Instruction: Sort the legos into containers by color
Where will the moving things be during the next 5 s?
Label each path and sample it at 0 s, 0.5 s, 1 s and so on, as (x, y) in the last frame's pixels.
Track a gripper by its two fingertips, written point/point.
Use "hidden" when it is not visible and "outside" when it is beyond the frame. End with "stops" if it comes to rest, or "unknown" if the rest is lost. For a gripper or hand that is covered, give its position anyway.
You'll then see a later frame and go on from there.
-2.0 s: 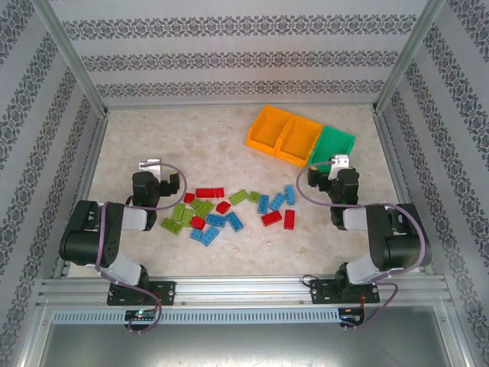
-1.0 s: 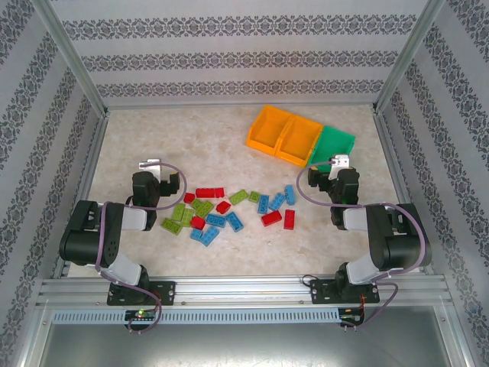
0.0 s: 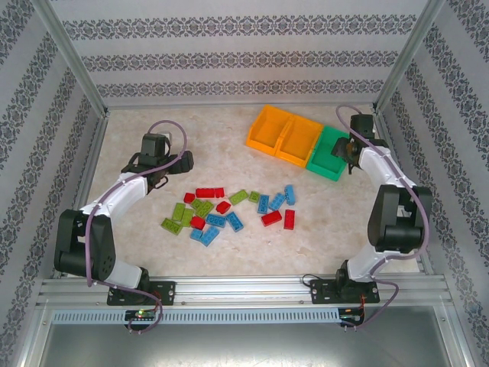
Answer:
row of orange and green bins: (300, 143) (284, 145) (269, 148) (256, 150) stops
robot's left gripper: (162, 161)/(187, 158) (164, 167)/(189, 164) (163, 168)/(188, 165) (182, 179)/(207, 179) (185, 181)/(210, 180) (179, 180)/(205, 178) (176, 182)/(203, 181) (175, 183)/(202, 181) (174, 184)/(201, 183) (169, 189)/(196, 186) (168, 200)/(194, 196)
robot's right gripper: (340, 151)/(357, 159) (338, 166)/(344, 168) (310, 158)/(313, 159) (298, 158)/(314, 159) (273, 174)/(291, 171) (248, 197)/(260, 187) (248, 204)/(258, 192) (251, 202)/(258, 194) (250, 194)/(254, 190) (249, 152)/(255, 151) (247, 154)/(258, 154)

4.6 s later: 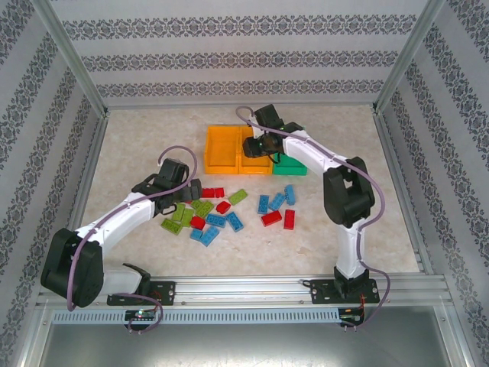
robot's left gripper: (168, 192)/(195, 188) (168, 201)/(195, 197) (171, 205)/(197, 200) (170, 204)/(196, 199) (169, 205)/(195, 200) (169, 205)/(195, 200) (169, 205)/(195, 200) (169, 206)/(195, 200) stops
robot's right gripper: (248, 151)/(254, 150) (247, 155)/(258, 154) (243, 161)/(260, 158) (230, 186)/(246, 180) (232, 197)/(245, 192) (238, 196)/(251, 191) (237, 199)/(256, 192) (239, 199)/(259, 193) (241, 200)/(258, 195) (244, 190)/(258, 186) (244, 151)/(259, 149)

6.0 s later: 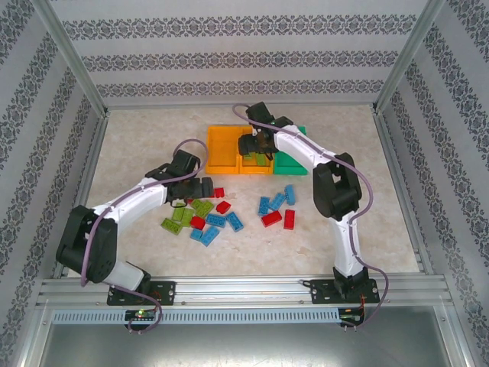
robot's left gripper: (183, 192)/(207, 190) (183, 192)/(208, 191) (172, 200)/(198, 199) (172, 200)/(198, 199) (172, 200)/(199, 199) (172, 200)/(199, 199) (172, 199)/(199, 198) (184, 194)/(210, 194) (190, 193)/(216, 194) (193, 190)/(217, 191) (194, 191)/(216, 193)
robot's right gripper: (245, 150)/(265, 148) (226, 180)/(244, 177) (216, 192)/(233, 189) (224, 189)/(240, 187) (229, 191)/(246, 189) (221, 191)/(237, 189) (230, 190)/(238, 189) (280, 156)/(288, 156) (284, 159)/(295, 159) (282, 162)/(299, 163) (285, 163)/(304, 165)

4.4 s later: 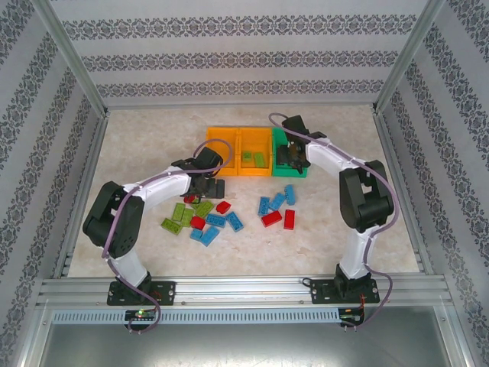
long red brick: (290, 219) (290, 219) (290, 219) (290, 219) (290, 219) (290, 219) (290, 219) (290, 219) hidden (301, 186) hidden
robot's left gripper: (192, 191)/(217, 192) (194, 191)/(217, 192) (197, 193)/(214, 194) (203, 191)/(218, 193) (247, 159)/(261, 161) (278, 150)/(291, 151) (277, 151)/(297, 151) (271, 156)/(295, 157) (255, 160)/(280, 162) (232, 177)/(256, 183) (248, 199)/(267, 213)
robot's right gripper: (282, 160)/(298, 161) (284, 162)/(303, 164) (289, 162)/(308, 165) (295, 170)/(315, 173) (302, 191)/(322, 196) (303, 196)/(322, 203) (289, 209)/(309, 215) (284, 222)/(302, 227) (292, 225)/(300, 226) (296, 193)/(304, 195) (290, 153)/(297, 154)

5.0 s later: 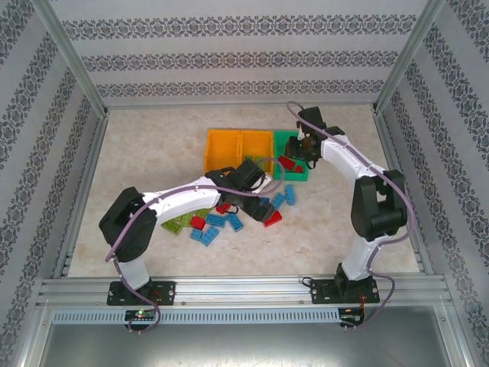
long red brick: (271, 219) (271, 219) (271, 219) (272, 219) hidden hidden hidden hidden hidden hidden (293, 159)
robot's left gripper: (248, 198)/(267, 213) (257, 212)/(273, 229) (255, 212)/(272, 229) (261, 219)/(278, 235) (266, 219)/(282, 233) (270, 223)/(276, 229) (274, 203)/(281, 209) (284, 155)/(291, 158) (282, 153)/(295, 155) (278, 153)/(297, 156) (265, 156)/(286, 159)
robot's right gripper: (290, 153)/(297, 155) (284, 151)/(299, 154) (296, 156)/(314, 161) (306, 163)/(324, 169) (309, 166)/(327, 172) (312, 167)/(330, 174) (310, 174)/(327, 181) (309, 189)/(325, 196) (293, 197)/(309, 201) (287, 194)/(303, 197) (287, 192)/(298, 194)

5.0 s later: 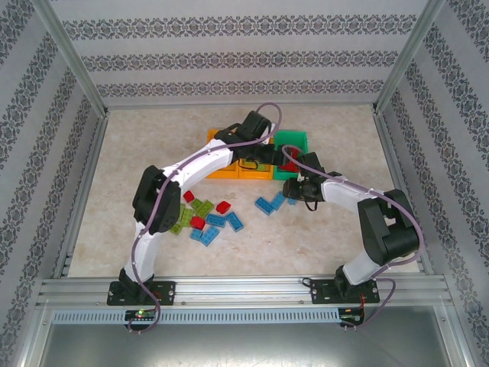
long blue brick: (291, 195) (294, 196) (270, 177) (247, 162) (226, 150) (217, 152) (217, 152) (217, 152) (217, 152) hidden hidden
robot's left gripper: (264, 156)/(286, 158) (235, 158)/(257, 158) (190, 169)/(215, 164) (165, 189)/(191, 182) (171, 201)/(195, 194) (178, 197)/(198, 191) (182, 198)/(198, 193) (187, 197)/(195, 195) (214, 173)/(221, 172) (273, 151)/(280, 151) (286, 147)/(294, 147)
robot's right gripper: (287, 192)/(298, 194) (292, 193)/(297, 194) (265, 174)/(269, 174) (229, 149)/(233, 150) (225, 146)/(231, 148) (223, 145)/(235, 148) (252, 149)/(265, 154) (289, 154)/(303, 160) (316, 171)/(331, 179) (314, 182)/(329, 190) (313, 186)/(328, 194)

